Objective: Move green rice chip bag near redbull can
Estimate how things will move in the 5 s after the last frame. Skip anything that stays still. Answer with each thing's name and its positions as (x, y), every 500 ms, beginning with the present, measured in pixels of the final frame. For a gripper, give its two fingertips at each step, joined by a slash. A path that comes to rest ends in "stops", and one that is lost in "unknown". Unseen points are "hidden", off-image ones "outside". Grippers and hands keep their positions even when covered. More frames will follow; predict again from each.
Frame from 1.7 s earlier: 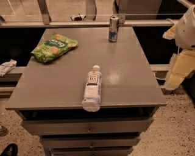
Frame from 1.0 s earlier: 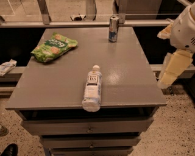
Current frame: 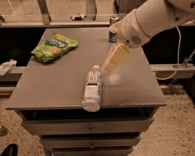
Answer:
green rice chip bag: (54, 48) (54, 48) (54, 48) (54, 48) (54, 48) (54, 48) (54, 48) (54, 47) (53, 47) (54, 45) (58, 43)
robot gripper: (104, 72)/(110, 29) (98, 72)/(106, 30) (81, 72)/(92, 34) (64, 72)/(76, 38) (53, 70)/(66, 38) (47, 66)/(61, 37) (44, 63)/(58, 37) (43, 61)/(55, 39) (44, 56)/(51, 44) (48, 49)/(52, 42) (54, 43)/(56, 39)

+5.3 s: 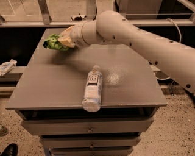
green rice chip bag: (62, 41) (79, 44) (98, 46) (115, 47) (125, 46) (131, 45) (133, 44) (129, 42) (125, 42) stops
robot gripper: (58, 40)/(60, 35) (76, 42)/(78, 38) (96, 44)/(98, 40) (113, 46)/(115, 41) (123, 45)/(125, 41) (129, 45)/(131, 40) (131, 43)/(133, 39) (126, 42)/(129, 38) (121, 43)/(123, 39) (118, 48)/(124, 37) (116, 57)/(132, 28)

